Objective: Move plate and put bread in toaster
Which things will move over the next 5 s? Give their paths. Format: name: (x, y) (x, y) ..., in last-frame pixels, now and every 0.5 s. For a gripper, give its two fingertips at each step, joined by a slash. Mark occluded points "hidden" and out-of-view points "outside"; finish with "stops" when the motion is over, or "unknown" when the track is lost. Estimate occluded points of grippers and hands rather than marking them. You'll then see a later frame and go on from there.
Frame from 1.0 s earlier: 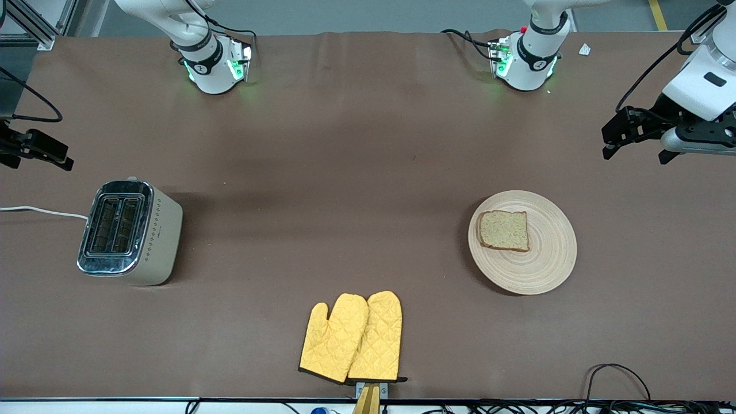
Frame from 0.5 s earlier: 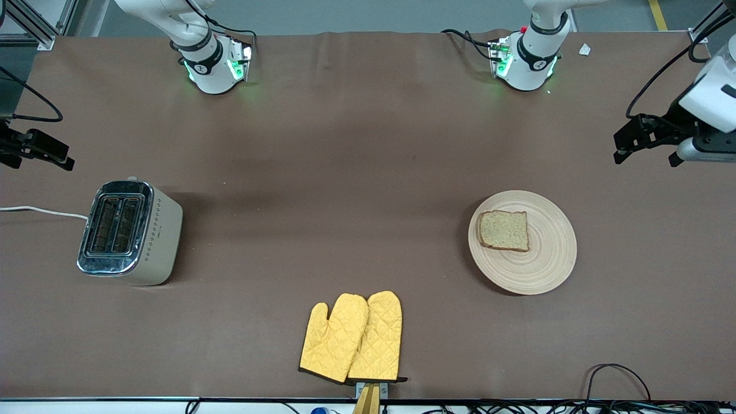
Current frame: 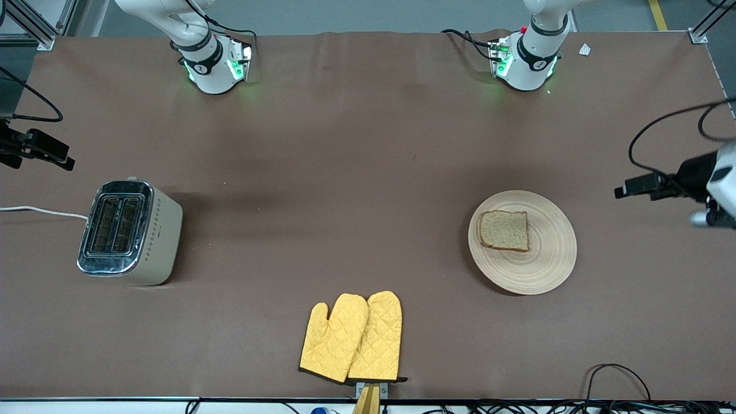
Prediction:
round wooden plate: (522, 243) (522, 243) (522, 243) (495, 243) (417, 243) (330, 232) (290, 226) stops
slice of bread: (504, 230) (504, 230) (504, 230) (478, 230) (403, 229) (316, 220) (276, 216) stops
robot's left gripper: (616, 195)/(648, 197) (578, 231)/(591, 235) (562, 242)/(570, 248) (561, 246)/(562, 248) (482, 253)/(483, 255) (347, 235)/(349, 236) (328, 230)/(330, 231) (343, 244)/(354, 247) (430, 259)/(452, 269) (527, 259)/(561, 277) (607, 204)/(656, 214)
robot's right gripper: (22, 164)/(70, 166) (22, 164)/(70, 166) (22, 164)/(70, 166) (21, 164)/(69, 166) (19, 164)/(68, 167) (66, 187)/(106, 188) (147, 230)/(182, 232) (203, 232)/(233, 234) (234, 226)/(263, 227) (249, 218)/(267, 219) (248, 213)/(264, 215)

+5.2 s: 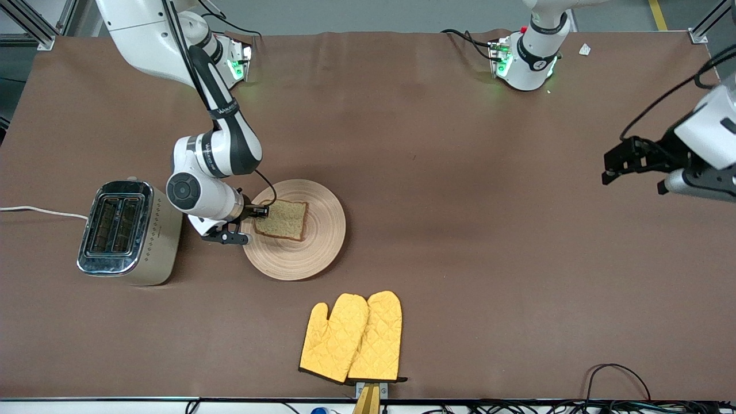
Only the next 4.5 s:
slice of bread: (281, 220) (276, 220) (274, 221) hidden (96, 214) (97, 219) (100, 223) (113, 228) stops
robot's left gripper: (606, 179)/(657, 188) (602, 150)/(652, 156) (606, 148)/(656, 153) (606, 149)/(655, 153) (607, 149)/(657, 154) stops
robot's right gripper: (250, 213)/(264, 214) (257, 215)/(263, 216) (229, 218)/(231, 218) (137, 206)/(140, 206) (91, 201)/(93, 202) (89, 205)/(91, 206) (96, 208)/(98, 209) (88, 214)/(110, 222) (53, 163)/(96, 185) (36, 142)/(82, 149)

